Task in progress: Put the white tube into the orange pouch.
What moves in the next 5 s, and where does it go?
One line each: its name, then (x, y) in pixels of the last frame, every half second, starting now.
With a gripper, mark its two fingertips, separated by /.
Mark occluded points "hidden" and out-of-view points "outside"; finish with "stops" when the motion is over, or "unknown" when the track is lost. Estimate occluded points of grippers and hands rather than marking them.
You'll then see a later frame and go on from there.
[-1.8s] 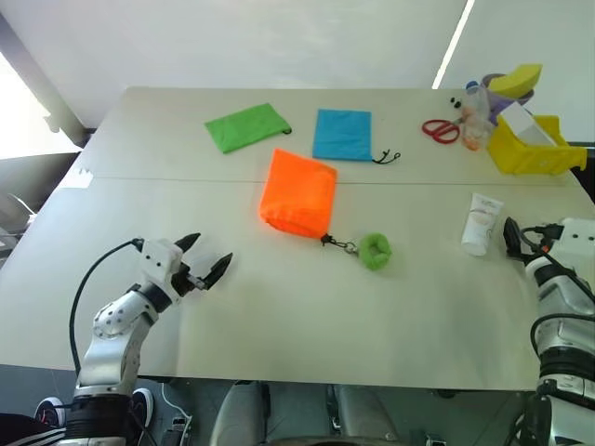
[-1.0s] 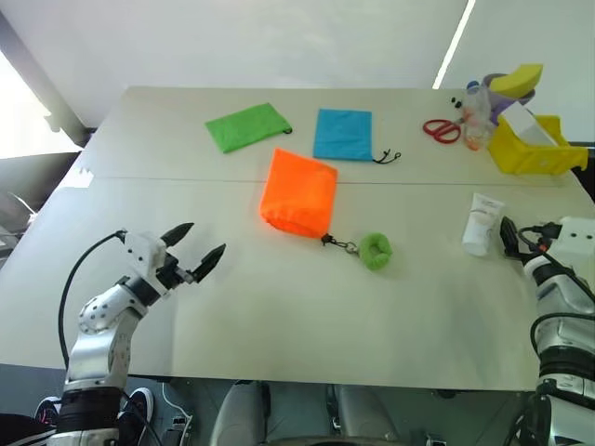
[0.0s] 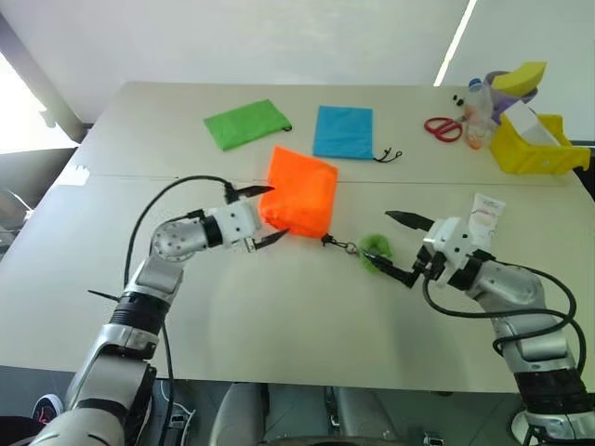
orange drawstring pouch: (298, 194) (298, 194) (299, 191) (292, 208) (285, 225) (279, 223) stops
white tube: (482, 224) (482, 224) (482, 224) (482, 224) (482, 224) (482, 224) (482, 224) (481, 222) (474, 219) (408, 243) (343, 275)
left gripper: (275, 188)/(289, 230) (287, 187)/(297, 226) (280, 206)/(278, 213) (279, 231)/(278, 236) (278, 256)/(279, 258) (273, 234)/(275, 240) (279, 238)/(281, 243) stops
right gripper: (363, 254)/(385, 213) (363, 258)/(383, 216) (363, 257)/(384, 216) (364, 256)/(386, 216) (365, 255)/(388, 216) (395, 227)/(430, 203) (445, 227)/(493, 217) (462, 237)/(495, 234) (461, 235)/(490, 236) (414, 271)/(438, 257) (362, 309)/(379, 283)

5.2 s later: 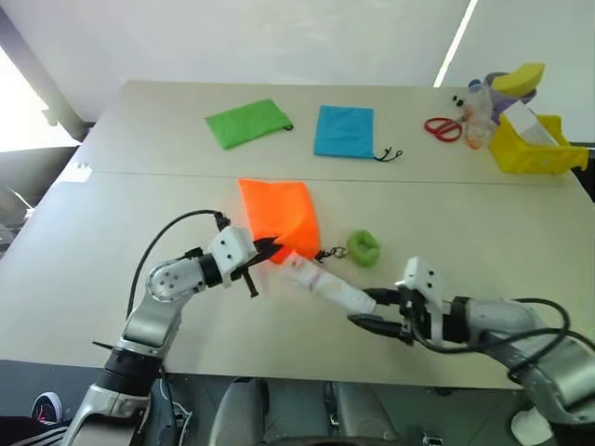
white tube: (327, 284) (307, 253) (284, 232) hidden hidden hidden hidden hidden hidden hidden hidden
left gripper: (281, 240)/(284, 245) (283, 242)/(286, 247) (284, 244)/(287, 247) (292, 242)/(297, 246) (288, 242)/(293, 247) (286, 249)/(289, 253) (284, 259)/(286, 262) stops
right gripper: (348, 318)/(362, 291) (322, 281)/(339, 259) (297, 258)/(315, 238) (282, 256)/(299, 242) (271, 256)/(287, 242) (297, 262)/(315, 238) (330, 268)/(348, 235) (320, 256)/(330, 217) (332, 263)/(337, 233) (340, 247)/(341, 242) (348, 244)/(349, 241)

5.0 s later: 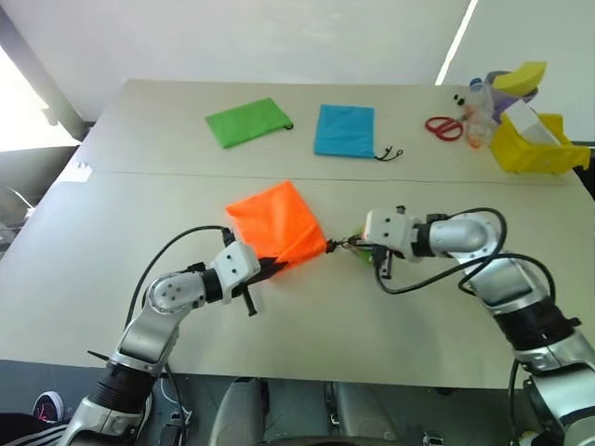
fuzzy green pull ring: (369, 245) (358, 257) (355, 258) (354, 259) (353, 260) (352, 260) (377, 256) (379, 254) (384, 251) stops
left gripper: (285, 260)/(288, 263) (284, 259)/(287, 261) (284, 258)/(287, 260) (284, 258)/(287, 260) (284, 258)/(286, 260) (284, 257)/(286, 260) (283, 257)/(285, 259) (275, 220)/(285, 238) (318, 231)/(321, 257) (339, 242)/(336, 267) (341, 245)/(335, 269)
right gripper: (348, 244)/(349, 241) (344, 258)/(345, 255) (347, 257)/(348, 246) (349, 258)/(352, 239) (351, 260)/(356, 231) (349, 256)/(351, 247) (374, 247)/(377, 242) (375, 246)/(379, 239) (381, 242)/(385, 236) (385, 243)/(389, 237) (387, 243)/(391, 237)

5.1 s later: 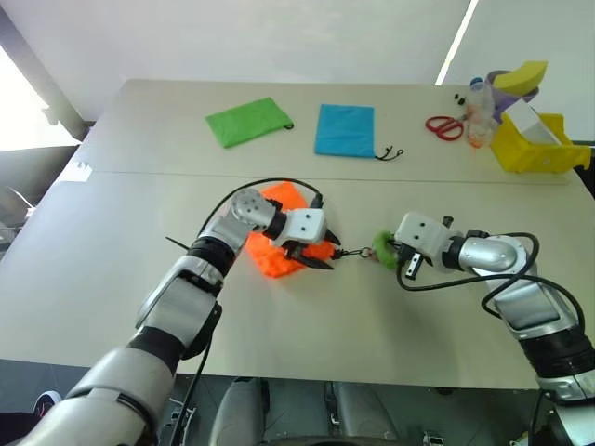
fuzzy green pull ring: (389, 251) (388, 249) (387, 248) (386, 246) (389, 243) (389, 243) (389, 243) (386, 242) (376, 236) (375, 233) (382, 233)
left gripper: (341, 245)/(335, 269) (341, 251)/(340, 254) (338, 243)/(338, 253) (339, 233)/(339, 264) (343, 238)/(345, 270) (342, 241)/(350, 265) (342, 247)/(346, 258) (342, 243)/(344, 247) (341, 222)/(341, 225) (333, 229)/(333, 233) (321, 241)/(321, 246)
right gripper: (388, 243)/(391, 237) (386, 242)/(389, 236) (385, 241)/(388, 235) (384, 240)/(387, 234) (386, 238)/(390, 231) (386, 238)/(390, 231) (386, 238)/(389, 231) (383, 236)/(387, 230) (373, 229)/(378, 223) (374, 226)/(378, 219) (383, 229)/(387, 222)

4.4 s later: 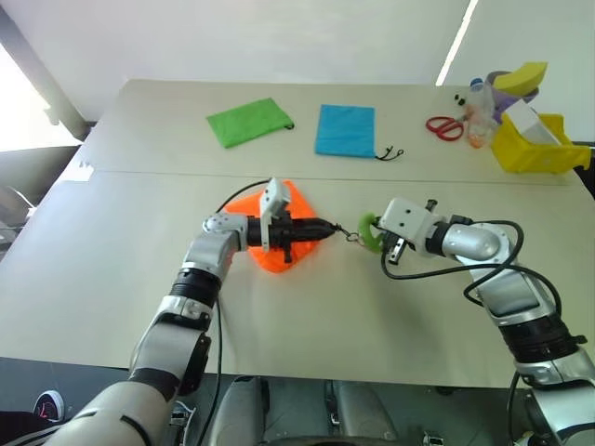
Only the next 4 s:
orange drawstring pouch: (279, 226) (275, 227) (271, 227) stops
fuzzy green pull ring: (374, 233) (380, 233) (387, 233) (388, 233) (387, 235) (374, 246) stops
left gripper: (336, 227)/(336, 230) (324, 239)/(324, 244) (312, 250)/(312, 257) (298, 254)/(298, 261) (278, 268)/(277, 276) (301, 242)/(299, 283) (258, 224)/(270, 252) (207, 213)/(231, 233) (181, 211)/(211, 226)
right gripper: (372, 225)/(377, 218) (381, 229)/(385, 222) (390, 232)/(394, 225) (392, 233)/(396, 226) (392, 231)/(395, 222) (370, 244)/(382, 219) (364, 262)/(376, 235) (362, 278)/(372, 250) (363, 284)/(375, 257)

